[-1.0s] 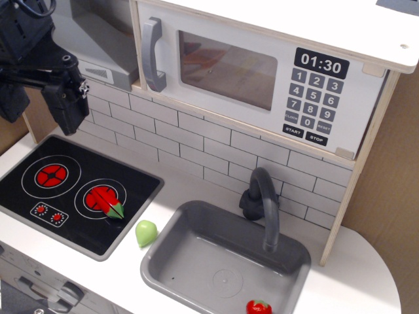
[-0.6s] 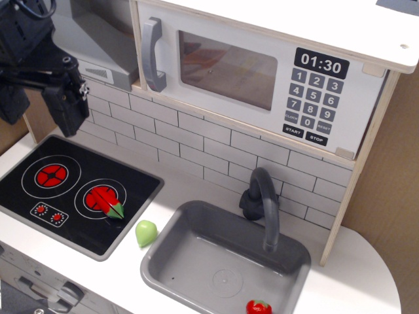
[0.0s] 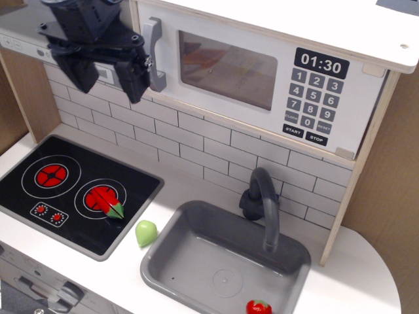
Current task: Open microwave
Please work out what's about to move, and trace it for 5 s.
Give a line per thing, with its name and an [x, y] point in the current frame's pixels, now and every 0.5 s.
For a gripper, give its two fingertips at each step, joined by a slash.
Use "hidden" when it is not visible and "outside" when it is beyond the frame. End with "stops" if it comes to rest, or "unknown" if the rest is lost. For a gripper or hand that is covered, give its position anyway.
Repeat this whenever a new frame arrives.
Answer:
white microwave door: [252, 80] [252, 80] [252, 80] [252, 80] [252, 80] [244, 94] [239, 105] stops
black robot gripper: [85, 92]/[135, 103] [98, 69]/[144, 77] [115, 59]/[160, 65] [132, 57]/[161, 61] [138, 58]/[156, 60] [116, 83]/[138, 85] [92, 119]/[132, 128] [5, 119]/[52, 128] [0, 46]/[5, 50] [14, 52]/[69, 43] [83, 90]/[136, 90]

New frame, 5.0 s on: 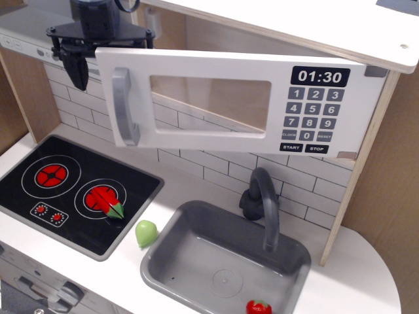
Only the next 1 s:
white microwave door: [239, 105] [240, 131] [249, 164]
black robot gripper: [83, 90]/[136, 90] [78, 124]/[135, 134] [98, 171]/[157, 185]

